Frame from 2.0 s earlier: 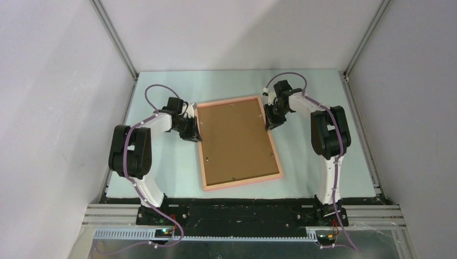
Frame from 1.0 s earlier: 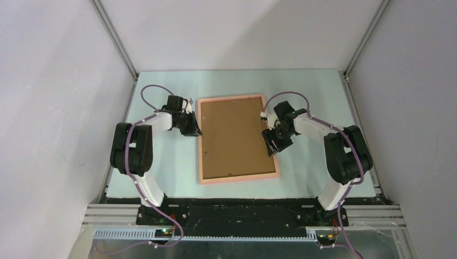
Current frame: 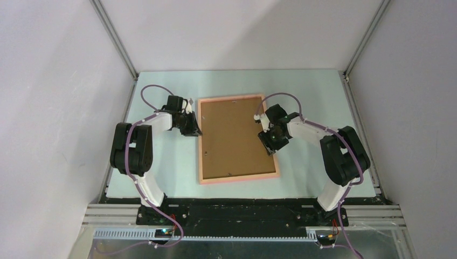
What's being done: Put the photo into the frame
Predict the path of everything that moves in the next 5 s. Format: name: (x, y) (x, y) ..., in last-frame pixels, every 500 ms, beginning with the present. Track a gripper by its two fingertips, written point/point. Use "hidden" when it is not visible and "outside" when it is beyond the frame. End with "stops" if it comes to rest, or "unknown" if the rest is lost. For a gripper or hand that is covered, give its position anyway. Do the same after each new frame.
pink wooden picture frame: (235, 137) (235, 137) (235, 137) (235, 137) (236, 138) (239, 139) (243, 141) (246, 142) (250, 146) stops
robot's left gripper: (200, 135)/(202, 134) (200, 135)/(202, 134) (200, 135)/(202, 134) (200, 135)/(202, 134) (200, 135)/(202, 134) (203, 136)/(205, 135) (206, 137)/(208, 137) (208, 138)/(211, 138) (206, 138)/(219, 137) (204, 121)/(219, 122) (208, 122)/(222, 123)
robot's right gripper: (269, 154)/(276, 150) (271, 153)/(276, 150) (271, 152)/(276, 149) (270, 150)/(277, 146) (270, 142)/(278, 139) (268, 132)/(275, 130) (273, 132)/(277, 132) (279, 132)/(280, 132) (285, 137)/(286, 137) stops

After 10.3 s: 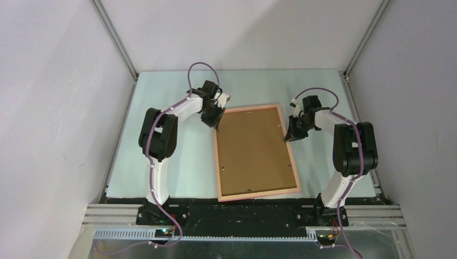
pink wooden picture frame: (252, 150) (252, 150) (252, 150) (252, 150) (252, 150) (252, 150) (252, 150) (252, 150) (253, 149) (254, 143) (252, 139)
robot's left gripper: (214, 128)/(217, 130) (213, 128)/(218, 130) (213, 129)/(220, 130) (213, 129)/(218, 130) (213, 129)/(218, 130) (212, 129)/(217, 130) (207, 126)/(217, 127) (207, 137)/(216, 138) (214, 140)/(219, 141) (217, 131)/(221, 131) (213, 119)/(221, 120)

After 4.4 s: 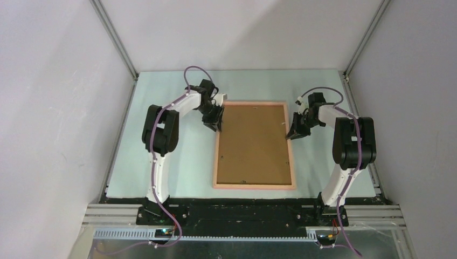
robot's left gripper: (217, 131)/(221, 131) (213, 119)/(221, 120) (206, 132)/(219, 135) (210, 141)/(223, 146) (210, 143)/(223, 149) (212, 143)/(222, 149) (211, 145)/(222, 151) (212, 147)/(218, 150) (213, 146)/(217, 149) (210, 144)/(219, 149) (201, 132)/(214, 137)

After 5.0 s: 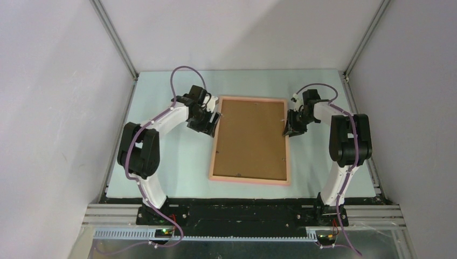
pink wooden picture frame: (251, 139) (249, 140) (254, 139) (259, 142) (260, 148) (254, 149) stops
robot's left gripper: (200, 131)/(214, 136) (198, 130)/(211, 134) (195, 129)/(210, 134) (191, 127)/(206, 133) (195, 122)/(211, 128) (200, 123)/(215, 128) (203, 127)/(216, 133) (206, 127)/(216, 131) stops
robot's right gripper: (283, 135)/(288, 136) (283, 135)/(284, 135) (287, 129)/(287, 129) (286, 122)/(286, 122) (274, 119)/(274, 119) (262, 119)/(262, 119) stops

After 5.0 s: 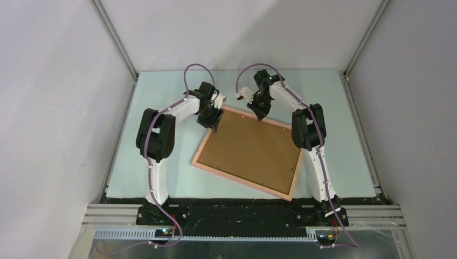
robot's left gripper: (208, 127)/(216, 131) (209, 129)/(215, 132) (209, 129)/(214, 131) (209, 129)/(213, 131) (201, 129)/(212, 134) (197, 125)/(207, 127) (203, 130)/(212, 132) (207, 132)/(211, 133) (209, 133)/(211, 134) (209, 133)/(211, 134) (206, 136)/(208, 137)
robot's right gripper: (260, 119)/(260, 119) (260, 119)/(260, 119) (260, 119)/(260, 119) (260, 119)/(260, 119) (260, 119)/(260, 118) (260, 119)/(263, 114) (277, 122)/(284, 116) (295, 145)/(304, 143) (302, 152)/(312, 152) (299, 152)/(305, 152) (299, 145)/(300, 145)

